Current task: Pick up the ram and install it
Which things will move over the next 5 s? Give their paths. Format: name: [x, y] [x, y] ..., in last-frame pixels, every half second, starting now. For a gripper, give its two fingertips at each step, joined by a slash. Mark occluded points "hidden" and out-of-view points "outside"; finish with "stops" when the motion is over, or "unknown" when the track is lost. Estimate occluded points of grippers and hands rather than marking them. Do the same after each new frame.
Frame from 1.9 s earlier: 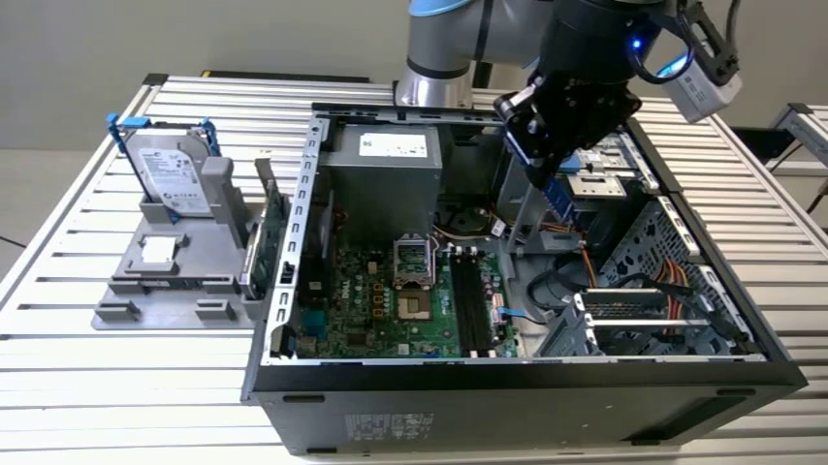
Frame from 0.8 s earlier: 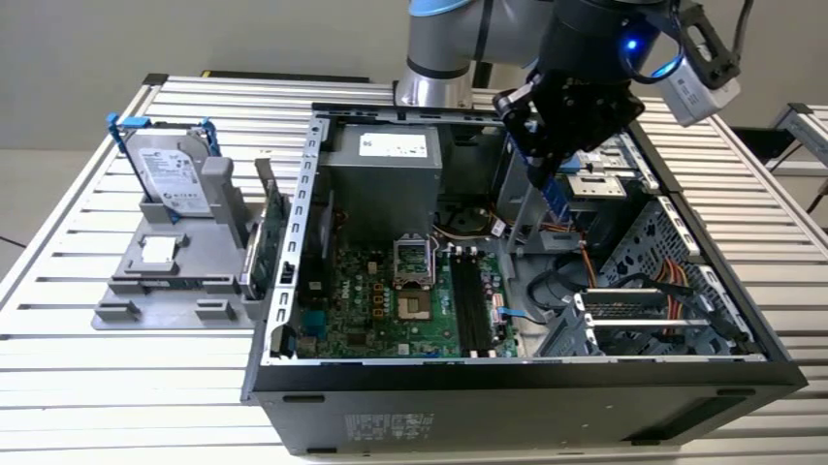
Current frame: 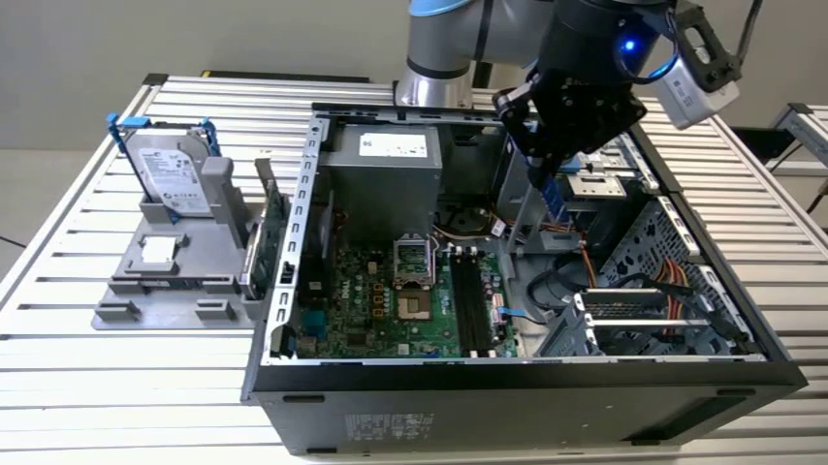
blue RAM stick: [540, 180] [540, 180] [540, 180] [540, 180] [540, 180] [540, 182] [540, 185] [539, 189] [539, 192] [537, 194] [536, 199]
gripper: [539, 181]/[539, 181] [539, 181]/[539, 181] [540, 181]/[540, 181] [540, 181]/[540, 181] [540, 181]/[540, 181] [540, 182]/[540, 182] [539, 186]/[539, 186] [539, 190]/[539, 190] [538, 192]/[538, 192] [537, 195]/[537, 195] [535, 198]/[535, 198]

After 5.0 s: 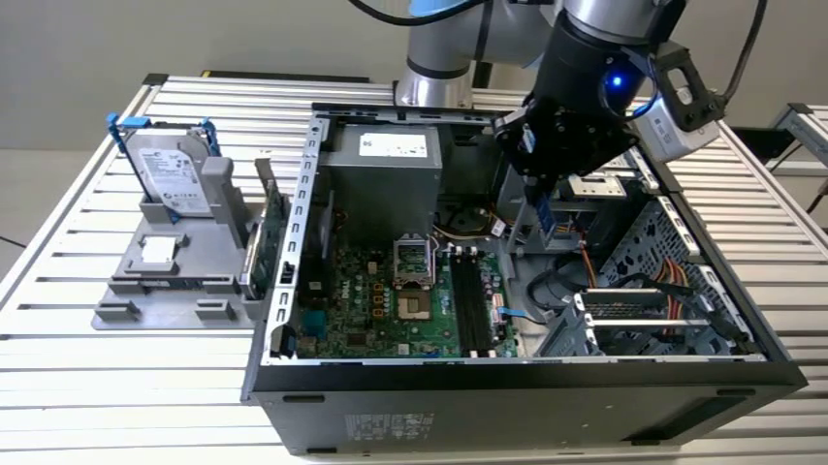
blue RAM stick: [536, 199] [535, 204] [534, 207] [534, 207] [534, 208] [532, 210] [528, 213] [525, 215] [521, 218] [519, 222] [517, 226]
gripper: [535, 198]/[535, 198] [534, 200]/[534, 200] [533, 205]/[533, 205] [533, 206]/[533, 206] [533, 207]/[533, 207] [533, 209]/[533, 209] [530, 212]/[530, 212] [527, 214]/[527, 214] [522, 215]/[522, 215] [520, 218]/[520, 218] [518, 223]/[518, 223]

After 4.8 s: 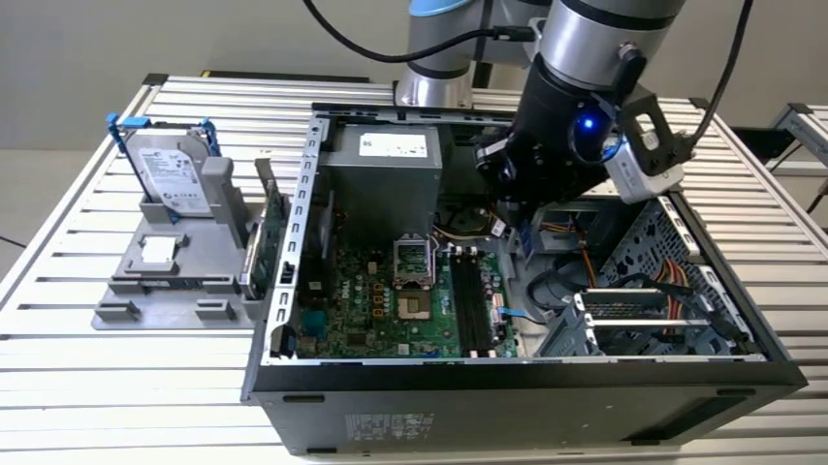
blue RAM stick: [517, 225] [517, 229] [517, 232] [516, 236] [515, 239] [513, 242] [511, 245] [509, 249] [507, 252] stops
gripper: [519, 221]/[519, 221] [518, 225]/[518, 225] [517, 229]/[517, 229] [516, 233]/[516, 233] [515, 236]/[515, 236] [514, 240]/[514, 240] [513, 244]/[513, 244] [511, 248]/[511, 248] [510, 252]/[510, 252] stops

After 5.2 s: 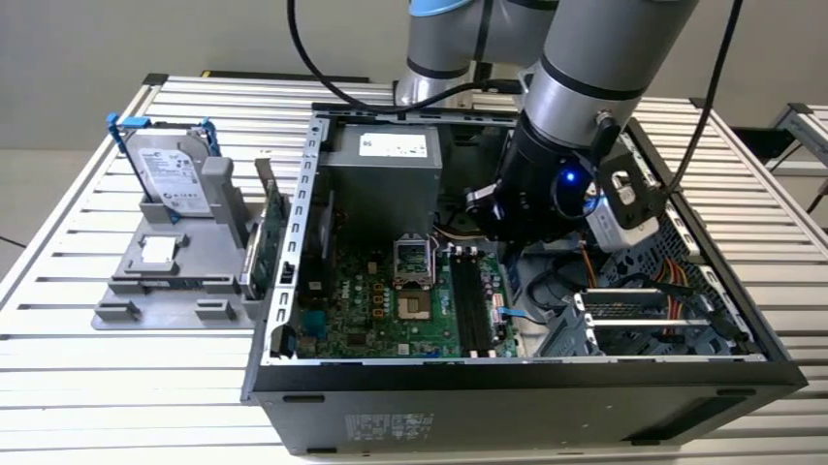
blue RAM stick: [505, 260] [504, 262] [503, 264] [502, 266] [500, 270] [498, 273] [497, 275] [496, 277] stops
gripper: [507, 257]/[507, 257] [506, 260]/[506, 260] [505, 263]/[505, 263] [504, 264]/[504, 264] [503, 267]/[503, 267] [502, 271]/[502, 271] [501, 273]/[501, 273] [500, 275]/[500, 275] stops

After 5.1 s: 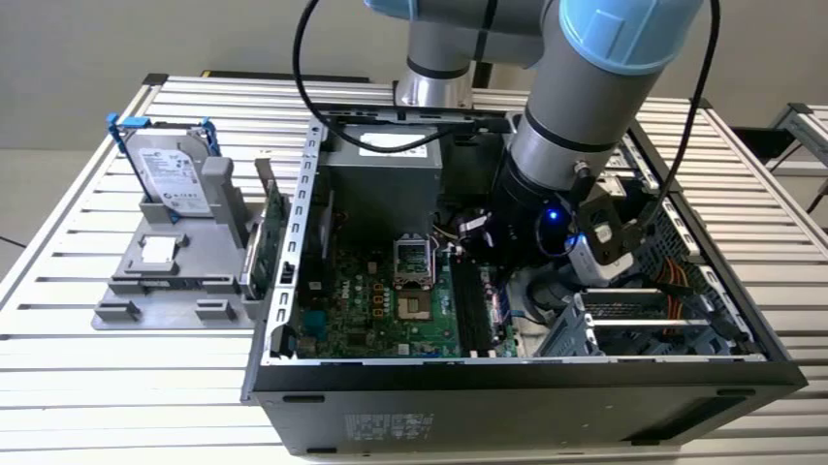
blue RAM stick: [494, 283] [493, 286] [492, 289] [490, 292] [489, 294] [488, 297] stops
gripper: [498, 280]/[498, 280] [497, 283]/[497, 283] [496, 286]/[496, 286] [495, 290]/[495, 290] [493, 295]/[493, 295] [491, 297]/[491, 297] stops

